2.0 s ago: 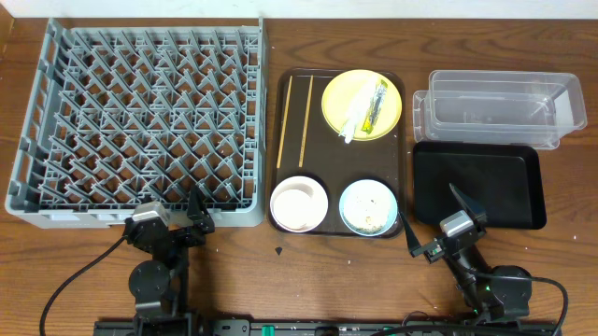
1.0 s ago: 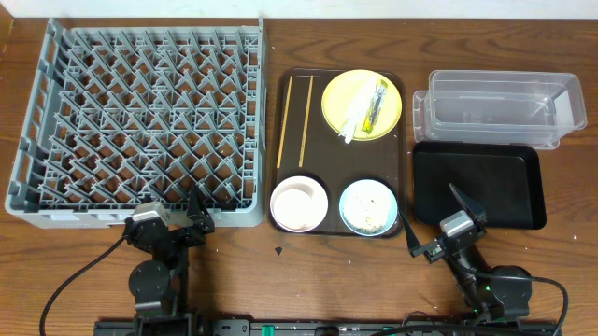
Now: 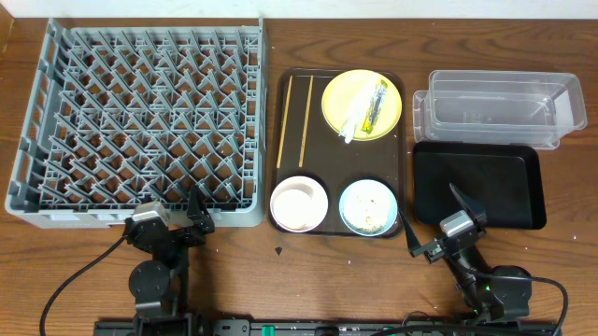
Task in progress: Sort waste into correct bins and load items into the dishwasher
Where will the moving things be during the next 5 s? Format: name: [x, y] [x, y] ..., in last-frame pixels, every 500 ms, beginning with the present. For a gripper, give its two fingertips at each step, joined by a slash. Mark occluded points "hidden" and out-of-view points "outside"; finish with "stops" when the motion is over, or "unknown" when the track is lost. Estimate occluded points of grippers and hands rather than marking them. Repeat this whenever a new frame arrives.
robot's left gripper: [150, 197]/[193, 187] [150, 197]/[194, 187] [150, 197]/[193, 187] [150, 197]/[194, 187] [150, 197]/[193, 187] [150, 196]/[193, 186] [158, 184]/[203, 182] [151, 157]/[202, 157] [162, 149]/[209, 145] stops
robot's right gripper: [401, 211]/[447, 186] [401, 211]/[447, 186] [401, 211]/[447, 186] [401, 211]/[447, 186] [401, 211]/[447, 186] [401, 211]/[448, 186] [396, 215]/[441, 186] [404, 177]/[451, 149] [377, 105]/[411, 91] [364, 101]/[390, 100] [377, 120]/[379, 120]

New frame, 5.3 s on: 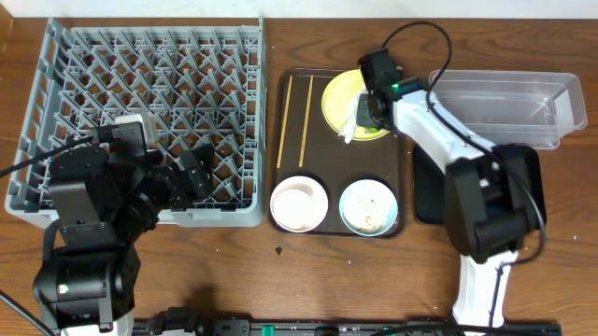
green-yellow snack wrapper: [376, 108] [447, 95] [478, 118] [491, 127] stops
crumpled white napkin: [358, 109] [358, 109] [358, 109] [358, 109] [359, 110] [390, 111] [457, 113] [471, 108] stops
robot's left gripper: [163, 152]/[210, 148] [163, 152]/[210, 148] [163, 152]/[210, 148] [163, 152]/[210, 148] [163, 152]/[210, 148] [163, 152]/[210, 148] [163, 152]/[210, 148] [165, 159]/[211, 154] [174, 173]/[219, 167] [174, 178]/[219, 171] [174, 178]/[219, 171]
robot's right gripper: [379, 113]/[379, 113] [462, 87]/[462, 87] [452, 65]/[472, 80] [345, 92]/[370, 94] [352, 113]/[355, 113] [400, 82]/[400, 82] [477, 97]/[488, 111] [429, 71]/[452, 81] [339, 135]/[362, 133] [301, 196]/[322, 187] [316, 204]/[317, 204]

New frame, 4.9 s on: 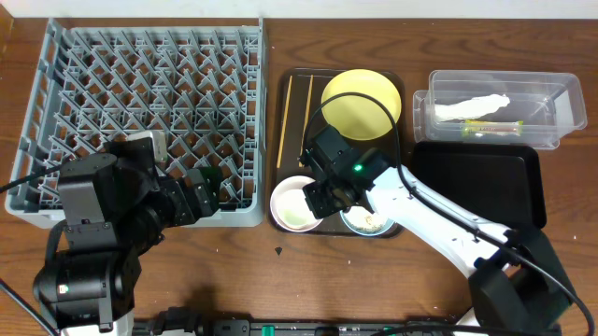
white cup: [296, 204] [315, 179] [302, 151] [284, 165] [270, 165] [269, 161] [230, 168] [173, 180] [168, 189] [174, 193] [174, 193]
robot's left gripper: [174, 178]/[219, 171] [180, 174]/[223, 169] [243, 155]/[265, 157] [262, 162]/[268, 168] [263, 164]/[267, 169] [264, 165]/[267, 170] [228, 179]/[249, 173] [139, 199]/[166, 179] [150, 199]/[176, 178] [146, 196]/[178, 170] [175, 185]/[214, 174]
robot's right gripper: [311, 204]/[320, 201] [331, 172]/[331, 172] [315, 144]/[315, 144] [291, 150]/[291, 150] [279, 145]/[279, 145] [277, 146]/[280, 132] [313, 133]/[326, 123] [304, 167]/[331, 154] [304, 164]/[332, 151] [305, 168]/[334, 154] [327, 191]/[353, 188]

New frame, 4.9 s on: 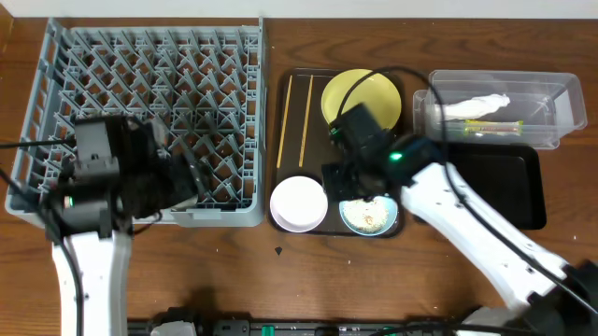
light blue bowl: [368, 207] [373, 202] [379, 197] [384, 192] [395, 183] [435, 155] [460, 156] [464, 159] [461, 162] [455, 163] [447, 155]
rice and food scraps: [368, 210] [373, 206] [378, 201] [383, 197] [395, 188] [441, 166] [470, 185] [474, 195] stops
robot's left gripper: [172, 185]/[209, 171] [175, 187]/[216, 178] [176, 188]/[217, 180] stops
robot's right gripper: [326, 189]/[352, 185] [339, 198]/[352, 197] [355, 193]/[358, 193] [357, 193]/[357, 193] [365, 176]/[365, 176] [421, 143]/[421, 143] [464, 145]/[464, 145] [464, 147]/[464, 147] [460, 150]/[460, 150] [455, 152]/[455, 152] [441, 146]/[441, 146]

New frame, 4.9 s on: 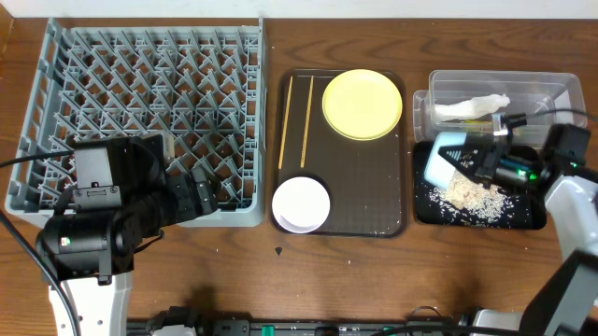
light blue bowl: [445, 159] [455, 140] [454, 139] [421, 146] [383, 181] [380, 176] stops
wooden chopstick: [307, 121] [307, 121] [307, 121] [307, 121] [307, 121] [307, 121] [307, 121] [307, 121] [309, 122] [304, 105] [282, 87]
robot's left gripper: [176, 192]/[218, 183] [176, 193]/[218, 183] [176, 194]/[218, 185] [176, 194]/[218, 184] [176, 194]/[218, 184] [185, 176]/[225, 169] [246, 131]/[283, 136] [290, 125]/[315, 131] [303, 132]/[315, 136] [305, 130]/[307, 131] [249, 114]/[251, 114]
robot's right gripper: [441, 150]/[441, 150] [448, 133]/[448, 133] [449, 131]/[449, 131] [410, 140]/[410, 140] [359, 182]/[359, 182] [347, 178]/[372, 173] [377, 139]/[409, 141] [378, 143]/[411, 144] [378, 143]/[410, 144] stops

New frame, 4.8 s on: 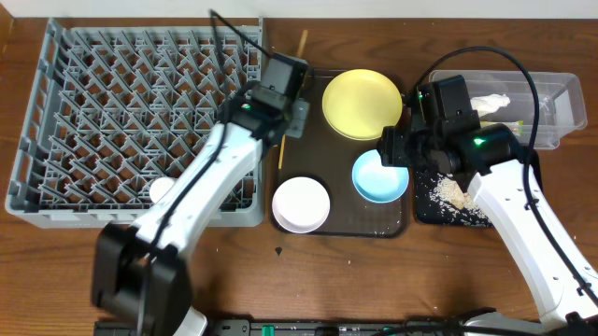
wooden chopstick: [293, 77] [265, 101] [244, 124] [251, 138] [251, 138] hidden hidden hidden hidden [251, 138] [251, 138]
robot's left gripper: [282, 106]/[284, 106] [222, 124]/[224, 124] [241, 132]/[245, 132] [240, 118]/[261, 118] [283, 122]/[300, 126] [284, 127]/[300, 132] [289, 129]/[306, 134] [288, 131]/[304, 134] [299, 135]/[301, 135] [262, 112]/[265, 113] [242, 131]/[249, 132]

